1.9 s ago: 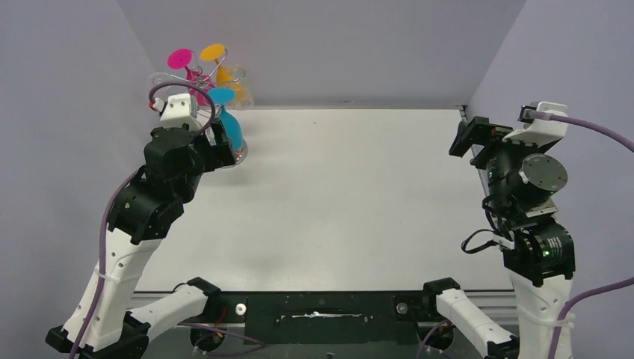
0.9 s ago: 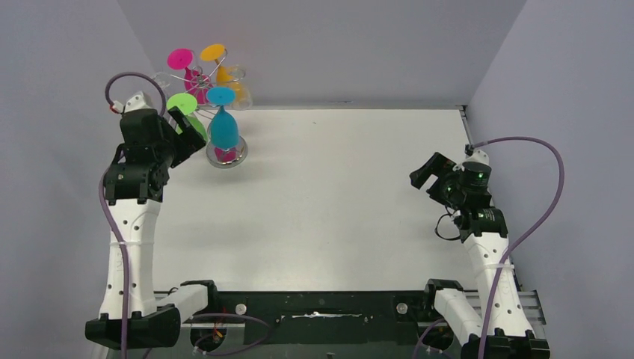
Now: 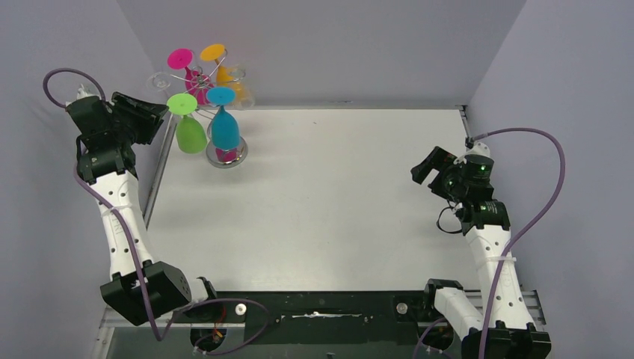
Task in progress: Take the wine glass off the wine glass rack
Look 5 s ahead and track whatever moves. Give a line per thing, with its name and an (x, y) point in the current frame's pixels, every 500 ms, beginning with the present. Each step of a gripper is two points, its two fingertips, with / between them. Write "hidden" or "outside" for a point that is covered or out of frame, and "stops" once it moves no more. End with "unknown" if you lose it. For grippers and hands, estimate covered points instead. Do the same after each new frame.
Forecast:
green wine glass: (188, 126) (188, 126) (187, 127) (190, 123) (187, 124) (183, 124) (178, 121) (176, 118) (192, 117) (187, 133) (211, 166)
robot's left gripper: (162, 119)/(165, 108) (167, 121)/(170, 113) (167, 115)/(170, 109) (169, 112)/(170, 109) (172, 109)/(172, 109) (171, 105)/(171, 105) (161, 105)/(161, 105) (158, 99)/(158, 99) (178, 97)/(178, 97) (179, 111)/(179, 111) (215, 149)/(215, 149)
robot's right gripper: (413, 169)/(437, 183) (413, 171)/(437, 184) (413, 172)/(437, 185) (412, 172)/(436, 186) (412, 174)/(436, 187) (412, 175)/(437, 188) (414, 175)/(438, 189) (415, 178)/(440, 192) (415, 177)/(439, 191) (411, 163)/(434, 173) (404, 164)/(425, 174)

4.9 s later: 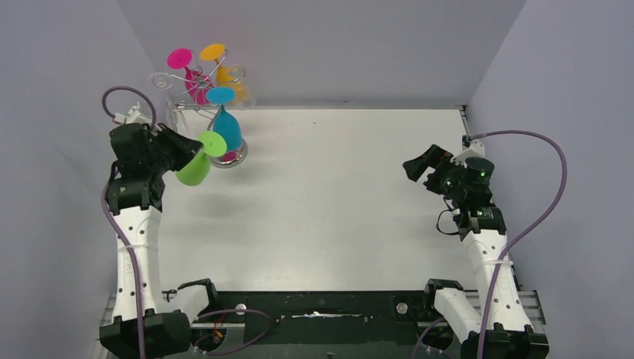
green wine glass: (199, 161) (285, 196) (323, 185) (333, 183) (335, 179) (333, 177) (318, 185) (316, 189) (315, 193) (317, 195) (328, 191)
robot's left gripper: (202, 144)/(202, 144) (292, 190)/(292, 190) (323, 178)/(323, 178) (326, 177)/(327, 177) (333, 185)/(336, 185) (337, 190)/(337, 190) (317, 216)/(317, 216) (305, 228)/(305, 228) (299, 229)/(299, 229) (291, 223)/(291, 223) (293, 211)/(289, 239)
robot's right gripper: (405, 163)/(426, 174) (376, 166)/(388, 174) (346, 180)/(350, 180) (343, 180)/(343, 180) (344, 177)/(344, 177) (349, 175)/(353, 175) (378, 160)/(391, 162) (350, 164)/(356, 166) (324, 158)/(329, 157) (318, 184)/(319, 184) (327, 185)/(327, 185)

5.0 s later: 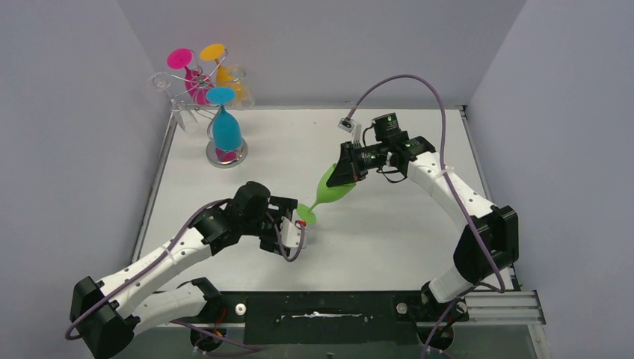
green wine glass: (329, 190) (371, 173) stops
robot's left gripper: (293, 211)/(289, 240) (284, 202)/(296, 228) (271, 186)/(294, 199) (244, 175)/(268, 179) (235, 174)/(261, 175) (226, 160)/(251, 156) (213, 127)/(239, 119) (197, 111)/(217, 100) (202, 99)/(218, 91) (206, 97)/(218, 91) (207, 94)/(217, 89)
robot's right gripper: (328, 184)/(328, 184) (362, 168)/(362, 168) (369, 169)/(369, 169) (360, 165)/(361, 164) (356, 166)/(362, 165) (365, 143)/(387, 142) (384, 157)/(410, 161) (394, 160)/(420, 168) (395, 163)/(420, 172) stops

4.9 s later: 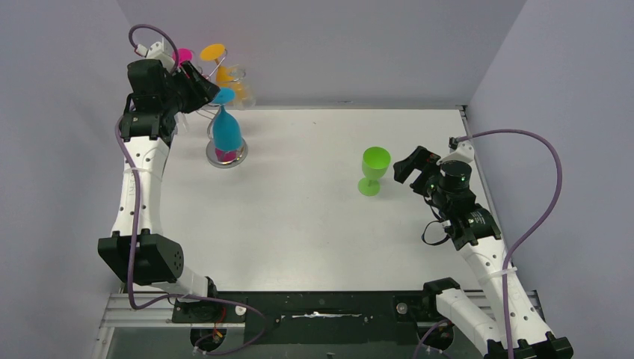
blue wine glass: (225, 123) (225, 123) (224, 122) (223, 122) (218, 119) (218, 116) (218, 112) (218, 110) (216, 115) (210, 113) (208, 110)
robot's left gripper: (207, 94)/(217, 89) (204, 94)/(216, 88) (208, 93)/(217, 88) (213, 94)/(219, 90) (215, 97)/(219, 94) (215, 99)/(215, 99) (210, 94)/(210, 94) (208, 96)/(208, 96) (209, 100)/(209, 100) (201, 99)/(201, 99) (198, 96)/(198, 96)
robot's right gripper: (395, 164)/(420, 176) (395, 165)/(419, 177) (397, 166)/(421, 178) (400, 169)/(424, 184) (408, 171)/(433, 188) stops

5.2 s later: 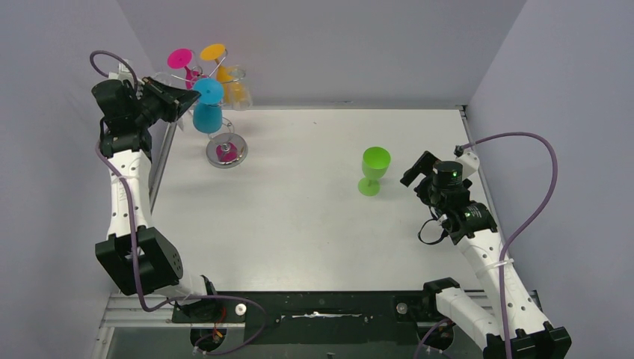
blue wine glass: (208, 108) (213, 105) (217, 104) (227, 108) (259, 138) (290, 171) (304, 179) (314, 180) (324, 180) (324, 183) (323, 187)
robot's left gripper: (199, 93)/(199, 93) (207, 90)/(207, 90) (211, 88)/(211, 88) (224, 94)/(224, 94) (250, 129)/(250, 129) (295, 178)/(295, 178) (311, 176)/(311, 176) (318, 179)/(318, 179) (323, 183)/(324, 184) (324, 196)/(325, 196) (325, 197)/(325, 197)
robot's right gripper: (406, 173)/(430, 190) (406, 173)/(430, 190) (406, 173)/(430, 190) (403, 173)/(427, 189) (391, 170)/(413, 176) (361, 177)/(375, 178) (342, 184)/(348, 183) (336, 184)/(337, 183) stops

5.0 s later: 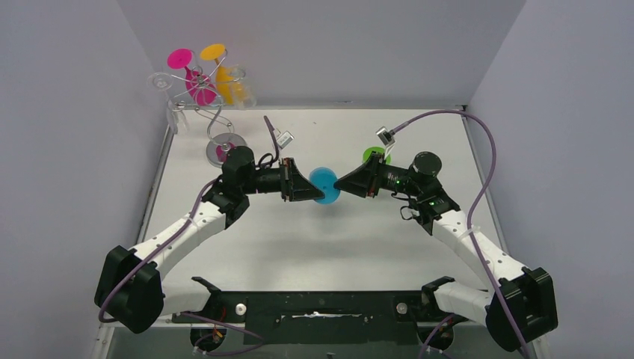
blue wine glass: (324, 185) (317, 190) (312, 192) (307, 194) (304, 200) (302, 204) (303, 206) (306, 206) (314, 203) (320, 197) (335, 185)
robot's left gripper: (325, 195)/(325, 195) (314, 223)/(314, 223) (301, 232)/(301, 232) (297, 230)/(297, 230) (293, 232)/(293, 232) (287, 238)/(287, 238) (286, 238)/(286, 238) (285, 239)/(285, 239) (287, 230)/(285, 240) (289, 208)/(292, 235) (274, 180)/(291, 201)
robot's right gripper: (335, 185)/(336, 183) (351, 168)/(367, 165) (351, 171)/(369, 170) (330, 187)/(340, 188) (311, 170)/(315, 169) (312, 182)/(314, 180) (311, 187)/(311, 186) (309, 191)/(309, 191) (313, 192)/(313, 192) (316, 192)/(316, 192) (327, 179)/(327, 179)

